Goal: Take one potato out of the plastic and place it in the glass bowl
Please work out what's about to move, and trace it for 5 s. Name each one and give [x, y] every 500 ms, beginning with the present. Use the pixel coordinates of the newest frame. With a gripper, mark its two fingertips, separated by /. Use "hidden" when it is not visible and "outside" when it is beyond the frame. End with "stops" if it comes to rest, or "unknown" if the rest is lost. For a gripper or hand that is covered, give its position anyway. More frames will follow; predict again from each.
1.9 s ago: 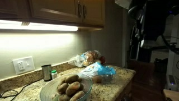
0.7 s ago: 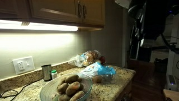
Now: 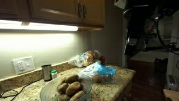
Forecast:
black two-finger gripper: [127, 55]/[134, 56] [117, 47]/[125, 47] [117, 47]/[127, 46] [118, 46]/[128, 44] [119, 46]/[130, 44] [121, 46]/[133, 44] [118, 47]/[129, 45] [115, 49]/[127, 48] [114, 51]/[126, 50] [116, 55]/[128, 53] [117, 59]/[129, 57]

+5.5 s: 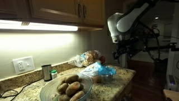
black two-finger gripper: [119, 63]/[131, 60] [119, 67]/[130, 63] [119, 69]/[130, 65] [117, 71]/[128, 67] [115, 72]/[126, 68] [115, 72]/[125, 68] [112, 73]/[121, 69] [110, 74]/[116, 70] [108, 74]/[114, 70] [106, 73]/[112, 70] [105, 72]/[111, 70]

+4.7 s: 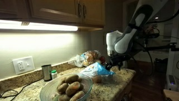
black two-finger gripper: [105, 72]/[112, 70] [105, 73]/[111, 70] [105, 73]/[111, 70] [105, 73]/[111, 71] [102, 74]/[109, 72] [101, 75]/[108, 73] [101, 75]/[108, 74] [100, 76]/[107, 75] [100, 77]/[107, 75] [100, 78]/[108, 76] [101, 78]/[107, 76]

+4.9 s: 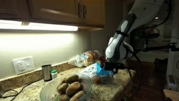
brown potato: [105, 77] [104, 77] [104, 76] [105, 76] [106, 72] [105, 67] [103, 61] [98, 57] [91, 55] [83, 56] [76, 61]
black two-finger gripper: [101, 78]/[107, 76] [101, 77]/[107, 76] [101, 77]/[107, 76] [102, 76]/[107, 75] [103, 72]/[108, 72] [102, 67]/[108, 67] [99, 62]/[105, 61] [94, 57]/[100, 56] [87, 55]/[93, 54] [80, 57]/[86, 56] [73, 62]/[78, 60]

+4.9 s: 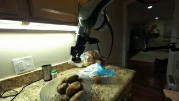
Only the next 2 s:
brown potato: [77, 60] [71, 67] [67, 73] [65, 80] [59, 97]
black two-finger gripper: [73, 61]/[79, 59] [68, 68]/[73, 65] [64, 76]/[69, 71] [64, 78]/[69, 73] [64, 76]/[71, 72]

